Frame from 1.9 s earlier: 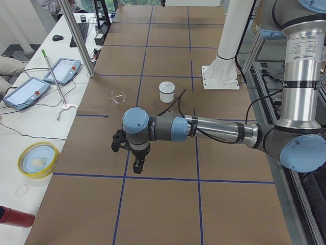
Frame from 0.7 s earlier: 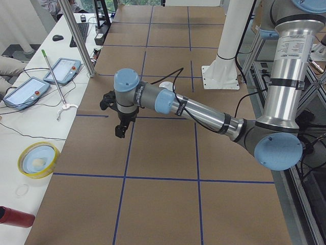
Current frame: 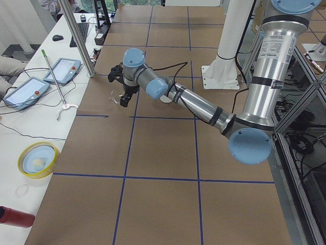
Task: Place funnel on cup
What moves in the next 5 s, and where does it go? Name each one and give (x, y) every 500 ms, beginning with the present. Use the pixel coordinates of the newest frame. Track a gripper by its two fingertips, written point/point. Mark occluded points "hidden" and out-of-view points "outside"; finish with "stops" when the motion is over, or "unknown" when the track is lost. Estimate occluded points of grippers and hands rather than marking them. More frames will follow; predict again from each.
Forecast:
white round lid: hidden hidden (167, 87) (167, 87) (167, 87) (167, 86) (167, 85) (166, 84) (167, 90) (169, 98) (170, 106)
robot's left gripper: (124, 108)/(133, 95) (147, 95)/(151, 83) (162, 87)/(163, 77) (166, 87)/(166, 78) (166, 88)/(166, 80) (166, 87)/(167, 81) (167, 87)/(167, 81) (167, 85)/(167, 81) (164, 83)/(165, 79) (167, 96)/(169, 92) (170, 106)/(171, 102)

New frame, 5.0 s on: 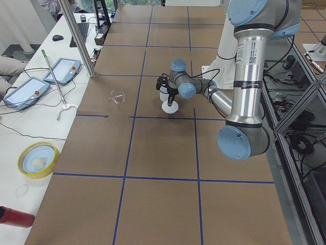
clear funnel: (118, 96) (118, 96) (118, 96) (118, 96) (118, 96) (118, 96) (118, 96) (118, 96) (118, 96) (120, 88) (126, 65)
robot's left gripper: (170, 106)/(172, 102) (172, 109)/(173, 105) (171, 109)/(172, 105) (168, 109)/(171, 100) (152, 96)/(154, 84) (134, 86)/(129, 73) (125, 91)/(119, 80) (124, 96)/(118, 85) (120, 95)/(114, 85) (116, 94)/(112, 88) (120, 60)/(120, 60)

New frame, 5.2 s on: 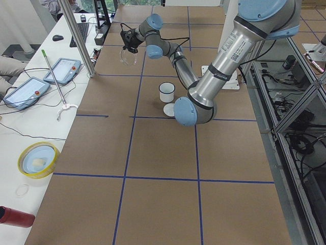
clear funnel: (128, 57) (129, 55) (140, 61) (153, 68) (161, 74) (163, 79) (166, 84) stops
robot's left gripper: (124, 51)/(124, 50) (126, 48)/(126, 47) (129, 51)/(129, 50) (148, 61)/(147, 61) (162, 70)/(162, 69) (163, 75)/(163, 75) (166, 81)/(166, 81) (167, 83)/(167, 80) (158, 85)/(161, 76) (137, 122)/(145, 111) (140, 170)/(147, 153)

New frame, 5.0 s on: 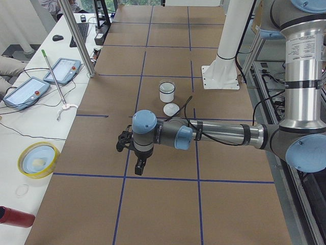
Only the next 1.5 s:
robot's left gripper: (141, 172)/(147, 155) (149, 179)/(152, 161) stops

